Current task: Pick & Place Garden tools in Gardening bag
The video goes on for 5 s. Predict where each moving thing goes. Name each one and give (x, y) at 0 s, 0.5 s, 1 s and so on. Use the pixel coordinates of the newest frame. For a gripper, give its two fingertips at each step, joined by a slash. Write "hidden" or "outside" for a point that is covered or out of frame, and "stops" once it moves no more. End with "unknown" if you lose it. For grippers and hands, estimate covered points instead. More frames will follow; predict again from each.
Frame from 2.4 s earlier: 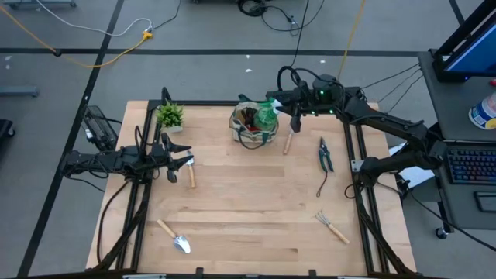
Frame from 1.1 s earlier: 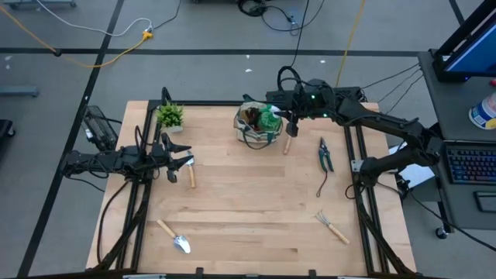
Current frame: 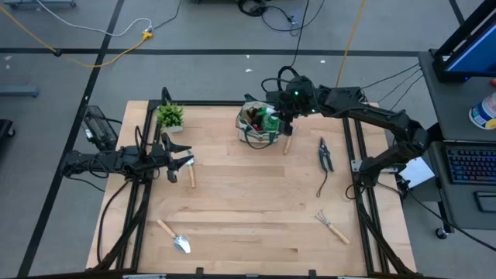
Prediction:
robot's right gripper: (272, 115)/(272, 112) (269, 120)/(270, 118) (268, 125)/(269, 122) (269, 124)/(271, 118) (267, 119)/(268, 113) (261, 113)/(264, 105) (259, 106)/(262, 98) (256, 102)/(260, 94) (257, 99)/(261, 91) (267, 92)/(269, 87) (275, 92)/(275, 92)

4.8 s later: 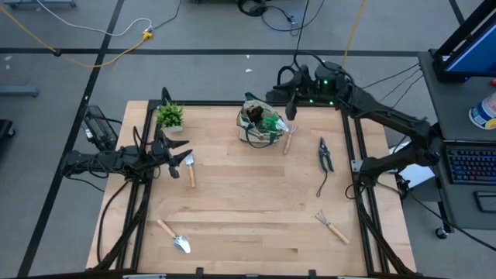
robot's left gripper: (189, 142)/(192, 150) (189, 142)/(192, 150) (188, 141)/(191, 149) (193, 141)/(195, 150) (198, 145)/(200, 154) (203, 150)/(205, 159) (202, 165)/(204, 172) (196, 167)/(199, 174) (196, 167)/(199, 174) (194, 163)/(198, 170) (189, 161)/(201, 172)
robot's right gripper: (272, 91)/(273, 89) (277, 94)/(277, 94) (284, 98)/(284, 98) (298, 107)/(298, 107) (306, 115)/(306, 115) (310, 120)/(310, 120) (311, 126)/(311, 126) (312, 130)/(312, 130) stops

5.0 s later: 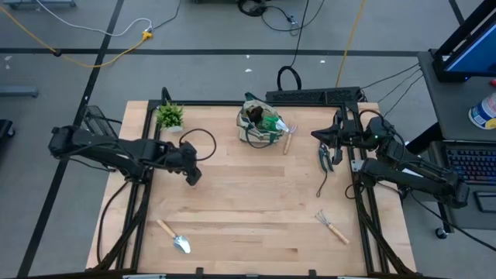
robot's left gripper: (189, 161)/(201, 173) (190, 162)/(201, 174) (195, 158)/(195, 176) (198, 161)/(193, 178) (200, 169)/(188, 180) (201, 172)/(188, 181) (201, 176)/(189, 182) (198, 180)/(190, 183) (196, 182)/(193, 184) (198, 181)/(196, 183) (213, 181)/(211, 183)

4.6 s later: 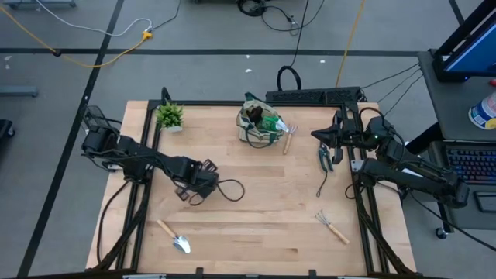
robot's left gripper: (203, 181)/(201, 184) (215, 180)/(213, 183) (230, 182)/(228, 185) (245, 172)/(245, 175) (259, 157)/(259, 161) (268, 145)/(269, 148) (270, 134)/(271, 137) (270, 130)/(270, 134) stops
robot's right gripper: (312, 133)/(312, 133) (312, 133)/(312, 133) (312, 133)/(312, 133) (312, 133)/(312, 133) (312, 133)/(312, 133) (311, 133)/(311, 133) (308, 132)/(308, 132) (297, 138)/(296, 133) (288, 136)/(286, 128) (276, 137)/(275, 125) (271, 135)/(271, 122)

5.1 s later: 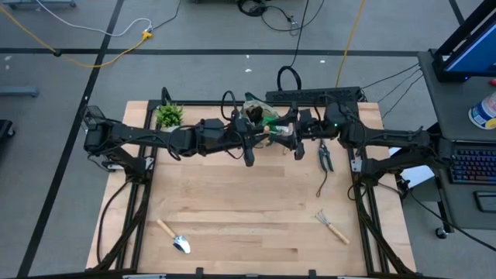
narrow wooden-handled trowel: (267, 138) (264, 132) (265, 133) (265, 134) (265, 133) (266, 132) (266, 130) (268, 124) (269, 116) (263, 108) (266, 97)
robot's left gripper: (267, 129)/(268, 132) (264, 121)/(265, 124) (266, 124)/(268, 128) (267, 126)/(268, 130) (266, 128)/(268, 132) (267, 128)/(268, 132) (261, 121)/(268, 134) (245, 126)/(252, 142) (238, 134)/(245, 148) (240, 131)/(246, 144) (235, 135)/(240, 146)
robot's right gripper: (270, 137)/(269, 123) (269, 138)/(270, 125) (266, 138)/(267, 125) (262, 137)/(263, 124) (262, 132)/(263, 128) (262, 132)/(262, 129) (263, 130)/(263, 127) (265, 122)/(265, 119) (266, 116)/(267, 113) (260, 103)/(261, 100) (262, 92)/(263, 90)

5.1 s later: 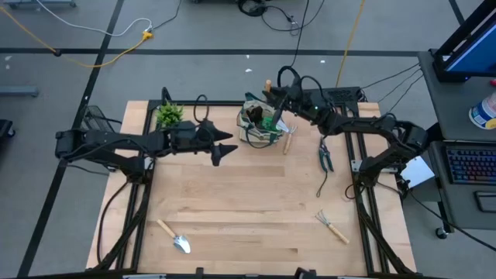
narrow wooden-handled trowel: (267, 95) (266, 97) (264, 100) (262, 103) (262, 105) (261, 109) (262, 112) stops
robot's left gripper: (233, 135)/(238, 146) (230, 138)/(234, 148) (231, 137)/(235, 147) (231, 138)/(235, 148) (231, 138)/(235, 148) (231, 138)/(235, 148) (231, 138)/(235, 149) (230, 139)/(234, 149) (230, 139)/(234, 149) (231, 142)/(234, 152) (232, 149)/(234, 160)
robot's right gripper: (263, 90)/(265, 88) (265, 93)/(266, 90) (260, 98)/(261, 96) (260, 101)/(261, 98) (260, 102)/(261, 100) (260, 104)/(261, 102) (260, 108)/(262, 103) (261, 102)/(263, 98) (262, 100)/(262, 100) (270, 95)/(270, 95) (279, 108)/(279, 108)

